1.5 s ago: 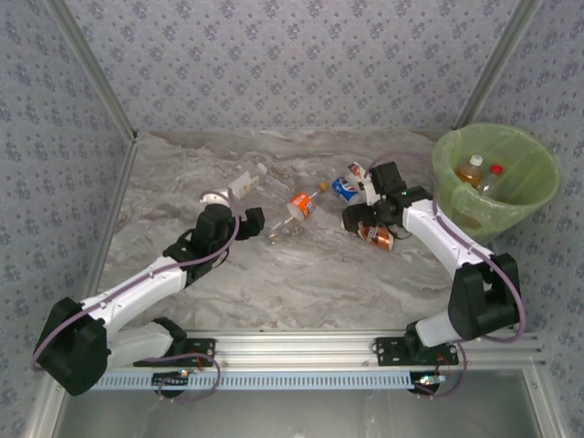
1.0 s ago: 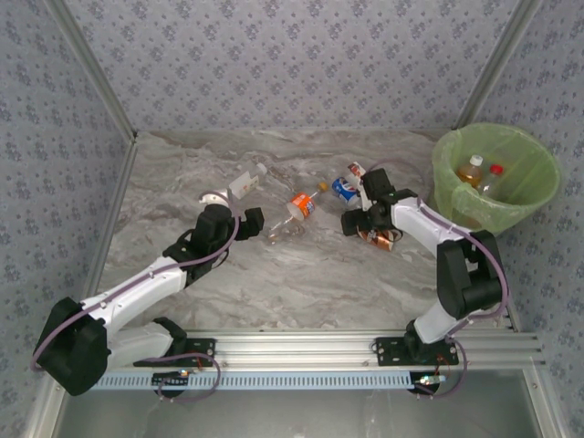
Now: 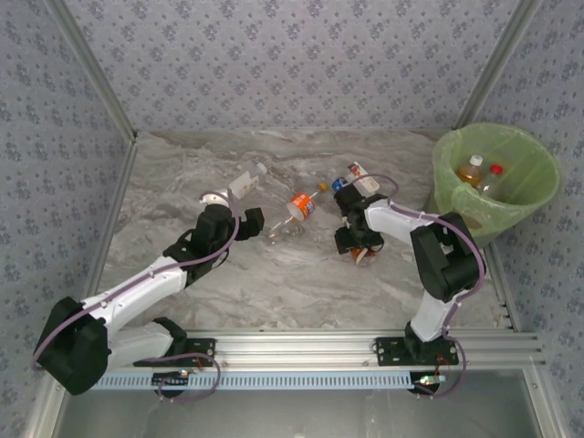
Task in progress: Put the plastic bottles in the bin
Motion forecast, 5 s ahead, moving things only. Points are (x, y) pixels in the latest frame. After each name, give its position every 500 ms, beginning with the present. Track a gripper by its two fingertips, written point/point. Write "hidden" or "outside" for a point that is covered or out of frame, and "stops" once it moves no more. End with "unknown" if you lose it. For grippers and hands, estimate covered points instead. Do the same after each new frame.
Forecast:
brown coffee bottle: (357, 242) (358, 242) (359, 243) (361, 225) (363, 208) (378, 178) (415, 146) (472, 143) (500, 147) hidden hidden
robot's left gripper: (226, 216)/(256, 211) (225, 217)/(255, 212) (225, 218)/(255, 212) (224, 217)/(254, 212) (229, 219)/(259, 214) (233, 218)/(262, 213) (235, 223)/(262, 214) (238, 224)/(266, 218) (239, 221)/(268, 217) (239, 222)/(267, 218) (231, 217)/(260, 212)
robot's right gripper: (346, 248)/(368, 243) (346, 248)/(368, 244) (349, 247)/(367, 244) (349, 235)/(366, 233) (353, 210)/(371, 210) (366, 181)/(384, 182) (396, 140)/(415, 145) (460, 137)/(479, 147) (494, 142)/(511, 155) (488, 145)/(507, 157) (480, 142)/(512, 163)

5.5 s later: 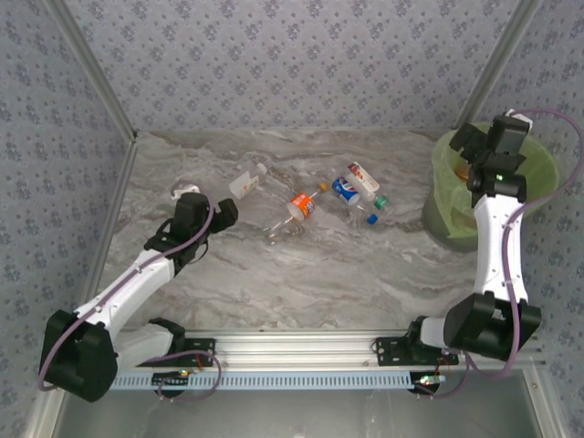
clear bottle with white label and white cap: (243, 185) (243, 185) (243, 185) (243, 185) (243, 185) (243, 184) (244, 181) (254, 180) (274, 179) (289, 182) (296, 189)
robot's left gripper: (200, 217)/(229, 206) (192, 211)/(222, 200) (201, 196)/(231, 197) (208, 189)/(235, 199) (216, 188)/(234, 196) (223, 193)/(236, 200) (226, 197)/(237, 203) (236, 182)/(248, 188) (259, 187)/(270, 195) (279, 195)/(288, 204) (291, 206)/(295, 216)
robot's right gripper: (468, 134)/(502, 154) (417, 138)/(452, 151) (378, 154)/(414, 157) (380, 156)/(417, 158) (384, 156)/(422, 159) (384, 156)/(422, 158) (359, 169)/(392, 163) (337, 185)/(366, 172) (335, 175)/(365, 169) (319, 173)/(341, 164) (304, 191)/(317, 172)

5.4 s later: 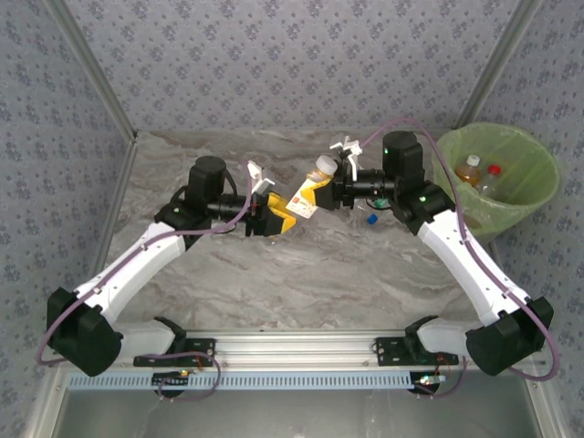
clear bottle with white label and white cap: (301, 195) (300, 197) (327, 184) (383, 160) (438, 152) (492, 144) (518, 159) hidden hidden hidden (500, 187)
robot's left gripper: (293, 211)/(295, 221) (282, 194)/(296, 216) (251, 175)/(280, 189) (237, 180)/(268, 191) (227, 184)/(260, 192) (224, 186)/(257, 193) (221, 186)/(254, 192) (220, 187)/(253, 192) (219, 189)/(252, 193) (222, 196)/(254, 199) (242, 205)/(271, 212)
robot's right gripper: (303, 192)/(307, 180) (303, 192)/(308, 180) (331, 175)/(342, 167) (390, 151)/(404, 150) (451, 129)/(467, 134) (501, 126)/(519, 135) (533, 149)/(549, 163) (526, 155)/(544, 166) (508, 159)/(540, 170) (485, 148)/(526, 157) (408, 144)/(450, 147)

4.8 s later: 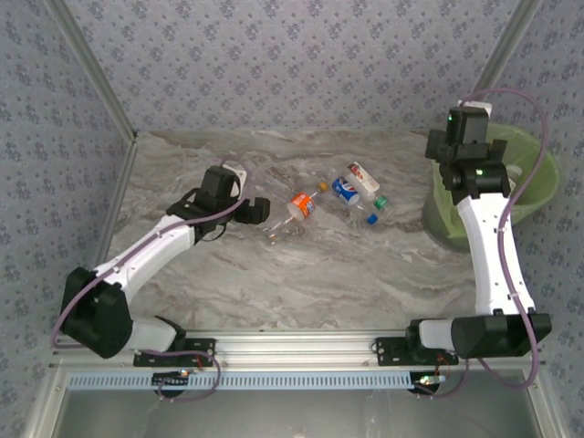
orange-label Fanta bottle: (297, 211) (297, 211) (297, 211) (296, 210) (296, 207) (297, 197) (304, 194) (306, 194) (309, 193) (318, 191) (334, 186)
robot's left gripper: (234, 201)/(264, 206) (253, 212)/(281, 222) (270, 219)/(292, 233) (271, 223)/(287, 234) (271, 223)/(287, 234) (275, 214)/(292, 225) (285, 214)/(300, 226) (289, 213)/(303, 225) (289, 214)/(303, 226) (289, 213)/(303, 225) (271, 200)/(293, 215)
robot's right gripper: (445, 140)/(488, 147) (373, 159)/(411, 157) (366, 163)/(403, 163) (366, 168)/(403, 168) (369, 162)/(405, 166) (363, 161)/(398, 165) (337, 158)/(366, 163) (328, 151)/(342, 156) (317, 152)/(325, 155) (317, 152)/(324, 154) (345, 148)/(354, 150)

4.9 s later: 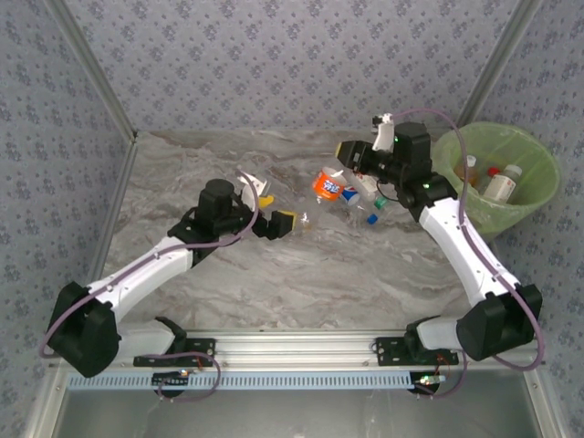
orange-label Fanta bottle: (326, 189) (367, 175) (407, 162) (448, 148) (507, 141) (500, 159) (493, 170) (486, 178) hidden (485, 185) (485, 185)
robot's left gripper: (274, 200)/(295, 216) (248, 197)/(274, 207) (237, 197)/(266, 206) (227, 200)/(257, 208) (218, 200)/(250, 205) (218, 203)/(250, 208) (218, 204)/(250, 208) (219, 204)/(250, 208) (219, 206)/(251, 210) (222, 204)/(253, 208) (222, 206)/(253, 206)
robot's right gripper: (339, 148)/(346, 150) (376, 148)/(385, 150) (424, 134)/(436, 135) (489, 120)/(503, 125) (558, 119)/(571, 130) (560, 139)/(568, 150) (526, 148)/(534, 158) (505, 158)/(532, 181) (489, 143)/(525, 167) (441, 131)/(478, 145) (358, 160)/(389, 157)

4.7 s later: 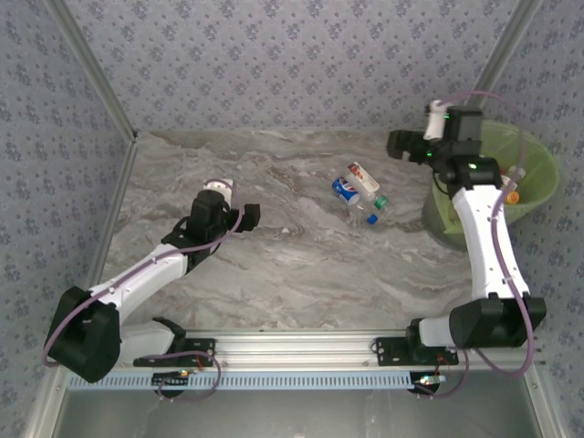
tea bottle with red-white label and green band: (367, 184) (366, 185) (366, 186) (365, 186) (364, 189) (365, 190) (370, 191) (376, 176) (384, 160) (407, 138) (454, 135)
blue-label Pepsi bottle: (351, 197) (350, 197) (350, 197) (349, 197) (336, 205) (340, 203) stops
robot's right gripper: (395, 139)/(430, 143) (354, 165)/(383, 162) (359, 170)/(382, 168) (356, 178)/(377, 175) (345, 182)/(370, 179) (350, 189)/(372, 186) (359, 187)/(375, 184) (364, 167)/(381, 165) (372, 148)/(391, 146) (391, 127)/(412, 125) (456, 113)/(479, 116)

